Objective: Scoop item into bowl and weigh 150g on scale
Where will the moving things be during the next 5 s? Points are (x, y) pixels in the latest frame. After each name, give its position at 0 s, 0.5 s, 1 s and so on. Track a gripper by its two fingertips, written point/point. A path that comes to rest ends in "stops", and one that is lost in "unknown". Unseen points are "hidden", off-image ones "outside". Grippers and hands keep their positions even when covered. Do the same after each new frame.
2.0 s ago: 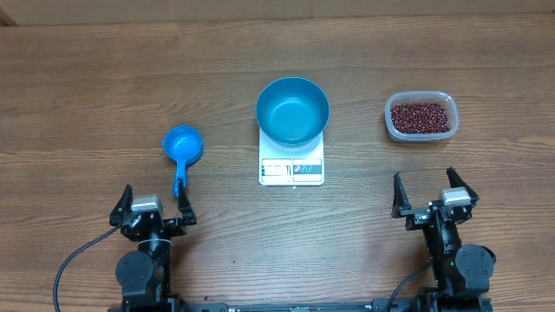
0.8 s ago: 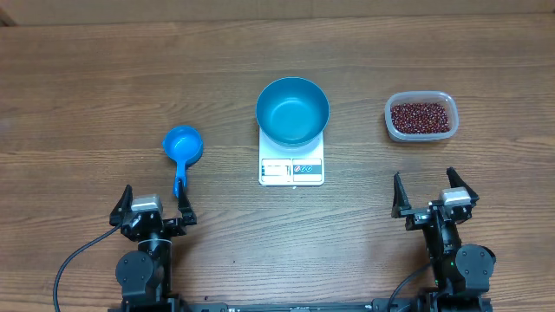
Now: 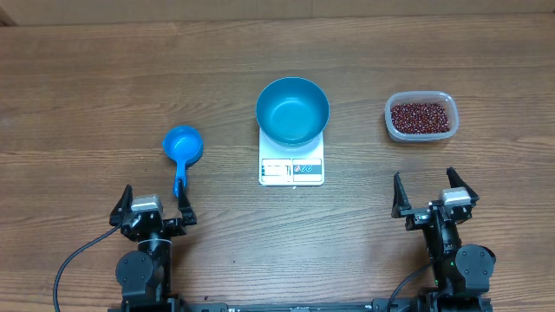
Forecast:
robot's left gripper: (132, 186)/(180, 181) (132, 186)/(180, 181) (132, 186)/(180, 181) (132, 186)/(180, 181) (132, 187)/(180, 181) (136, 191)/(183, 186) (132, 172)/(180, 168) (134, 147)/(180, 144) (134, 158)/(178, 153) (127, 160)/(170, 155) (130, 153)/(171, 149)

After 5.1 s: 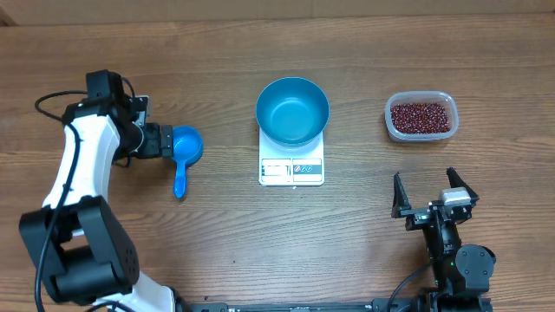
blue plastic scoop: (182, 153) (182, 153) (182, 153) (182, 153) (182, 153) (182, 153) (181, 153) (178, 153) (178, 155) (180, 146) (183, 130)
robot's left gripper: (131, 153)/(172, 149) (135, 150)/(175, 147) (139, 143)/(178, 142) (142, 147)/(181, 145) (146, 150)/(184, 149) (148, 150)/(182, 148) (162, 148)/(168, 148) (165, 147)/(165, 147) (165, 148)/(165, 148) (162, 144)/(163, 144) (143, 102)/(143, 101)

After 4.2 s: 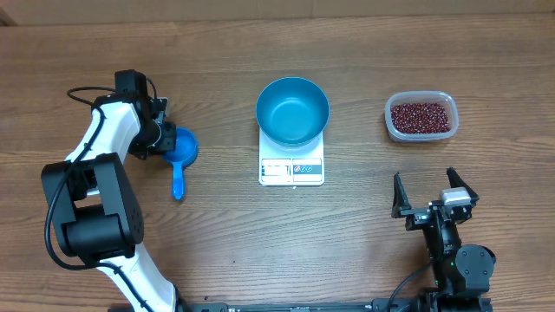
blue plastic scoop: (178, 155) (181, 139) (184, 123) (187, 107) (222, 110) (249, 111) (250, 104) (252, 99) (262, 97) (273, 97) (291, 102)
robot's left gripper: (165, 150)/(165, 150) (154, 122)/(154, 122) (152, 110)/(152, 110) (173, 119)/(173, 119) (212, 120)/(212, 119) (229, 119)/(229, 119) (230, 112)/(231, 112) (230, 109)/(231, 109) (230, 109)/(230, 108) (256, 117)/(256, 116) (274, 123)/(274, 123)
robot's right gripper: (399, 176)/(448, 169) (399, 176)/(448, 169) (399, 176)/(448, 169) (399, 176)/(448, 169) (399, 175)/(449, 168) (398, 175)/(443, 170) (413, 163)/(462, 160) (375, 121)/(411, 114) (349, 109)/(360, 117) (324, 112)/(336, 121) (323, 110)/(336, 120)

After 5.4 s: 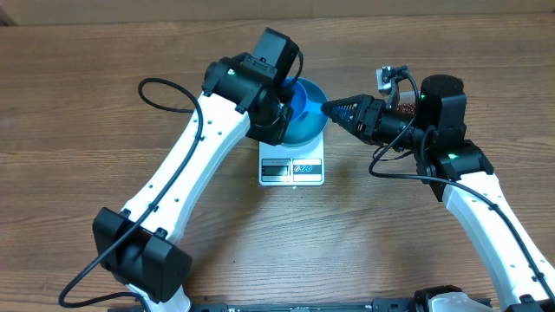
blue plastic scoop: (298, 103) (302, 104) (306, 104) (308, 105) (310, 104) (313, 104) (317, 104) (319, 102) (321, 101) (325, 99) (353, 96)
robot's left gripper: (282, 124)/(282, 124) (289, 128)/(289, 127) (293, 129)/(293, 129) (294, 127)/(294, 127) (296, 126)/(297, 126) (299, 127)/(299, 127) (299, 127)/(299, 126) (298, 130)/(300, 122) (292, 149)/(304, 104) (260, 126)/(292, 85) (244, 114)/(293, 94)
robot's right gripper: (325, 108)/(335, 114) (327, 108)/(334, 113) (328, 108)/(334, 112) (328, 107)/(334, 111) (329, 105)/(334, 109) (330, 103)/(334, 106) (332, 104)/(333, 105) (333, 104)/(333, 104) (334, 104)/(334, 104) (340, 98)/(340, 98) (358, 91)/(358, 91)

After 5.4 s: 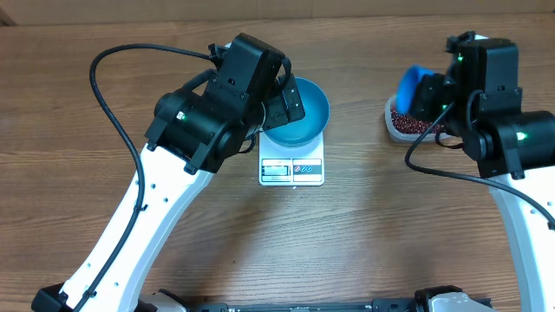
robot's left gripper: (242, 113)/(293, 96) (246, 107)/(286, 101) (269, 109)/(269, 109) (300, 134)/(300, 134) (318, 158)/(318, 158) (310, 173)/(310, 173) (309, 172)/(309, 172) (309, 169)/(310, 169) (307, 167)/(307, 167) (302, 169)/(302, 169) (299, 171)/(299, 171)
robot's right gripper: (424, 90)/(424, 90) (476, 97)/(476, 97) (479, 97)/(479, 97) (475, 96)/(475, 96) (473, 95)/(473, 95) (473, 95)/(473, 95) (469, 96)/(469, 96) stops

